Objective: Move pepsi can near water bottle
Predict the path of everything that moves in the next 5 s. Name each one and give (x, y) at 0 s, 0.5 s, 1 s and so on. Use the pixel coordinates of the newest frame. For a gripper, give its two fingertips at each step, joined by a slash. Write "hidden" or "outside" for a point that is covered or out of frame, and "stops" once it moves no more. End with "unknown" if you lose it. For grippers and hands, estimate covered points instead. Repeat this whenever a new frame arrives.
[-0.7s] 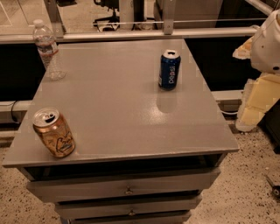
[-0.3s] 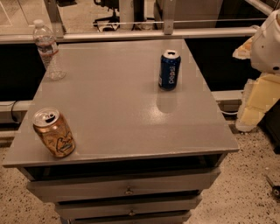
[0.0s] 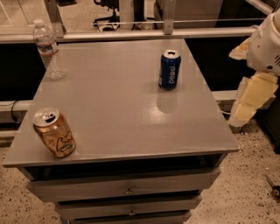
blue pepsi can: (169, 70) (169, 70) (169, 70) (169, 70) (169, 70) (170, 67) (173, 56) (166, 55) (160, 54) (140, 48) (120, 44)
robot gripper: (234, 123)/(231, 55) (212, 108)/(217, 55) (191, 96)/(203, 50) (173, 87)/(189, 46) (162, 83)/(180, 47) (159, 74)/(172, 49) (162, 59)/(173, 41) (156, 58)/(167, 40) (150, 57)/(161, 39) (131, 51)/(141, 34) (111, 46)/(121, 30)

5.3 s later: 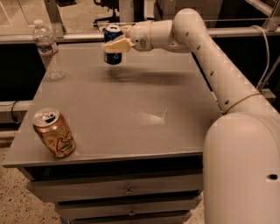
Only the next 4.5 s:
blue pepsi can: (113, 45) (103, 52) (93, 56) (87, 56) (83, 56) (79, 56) (76, 57) stops
robot gripper: (103, 47)/(114, 31) (92, 54)/(103, 37) (82, 59)/(93, 42) (76, 59)/(87, 41) (72, 59)/(83, 41) (67, 59)/(78, 41) (64, 60)/(75, 42) (63, 64)/(76, 41) (63, 71)/(82, 37) (73, 66)/(91, 30)

